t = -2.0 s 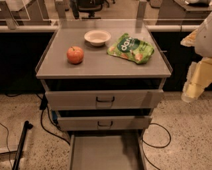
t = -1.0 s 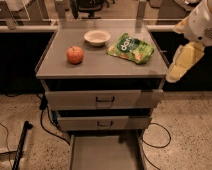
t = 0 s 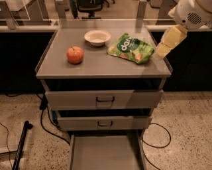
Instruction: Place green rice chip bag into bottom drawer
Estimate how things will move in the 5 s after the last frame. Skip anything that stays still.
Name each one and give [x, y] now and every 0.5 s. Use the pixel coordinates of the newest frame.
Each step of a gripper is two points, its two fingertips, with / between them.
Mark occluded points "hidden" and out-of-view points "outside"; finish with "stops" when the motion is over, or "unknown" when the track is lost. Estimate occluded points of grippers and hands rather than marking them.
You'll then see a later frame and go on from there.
robot gripper with yellow fingers: [157, 58]/[169, 14] [150, 55]/[165, 15] [141, 52]/[161, 18] [136, 54]/[154, 23] [132, 57]/[149, 28] [129, 61]/[144, 33] [128, 64]/[141, 37] [129, 62]/[139, 40] [130, 58]/[135, 46] [130, 58]/[134, 49] [130, 58]/[134, 49]

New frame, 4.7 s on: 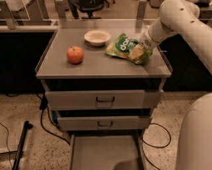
green rice chip bag: [129, 49] [129, 49] [132, 47] [136, 44] [142, 47] [150, 55] [158, 62] [156, 66] [149, 78] [139, 103] [133, 117]
robot gripper with yellow fingers: [130, 58]/[134, 49] [130, 58]/[134, 49] [132, 55]/[137, 46] [137, 51]/[141, 42] [144, 54]/[148, 45] [152, 62]/[156, 52] [160, 70]/[164, 59] [158, 74]/[162, 63] [153, 86]/[156, 73] [144, 113]/[147, 98] [138, 127]/[140, 113]

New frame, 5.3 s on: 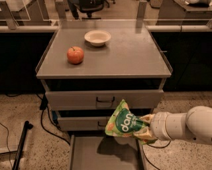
green rice chip bag: [129, 124] [128, 125] [124, 126] [121, 129] [118, 134] [116, 138] [114, 143] [112, 146] [112, 147] [113, 150] [114, 151]
robot gripper with yellow fingers: [134, 134]/[136, 121] [133, 134]/[135, 121] [129, 135]/[131, 122] [125, 137]/[127, 125] [122, 142]/[123, 131] [120, 146]/[122, 135] [118, 150]/[119, 139] [116, 152]/[117, 142] [115, 154]/[116, 145] [116, 156]/[117, 147] [117, 157]/[118, 148]

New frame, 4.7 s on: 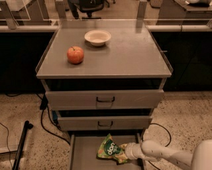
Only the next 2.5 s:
robot gripper with yellow fingers: [116, 157]/[118, 148] [117, 157]/[118, 149] [118, 157]/[119, 148] [118, 157]/[119, 147] [118, 156]/[119, 146] [116, 162]/[123, 141]

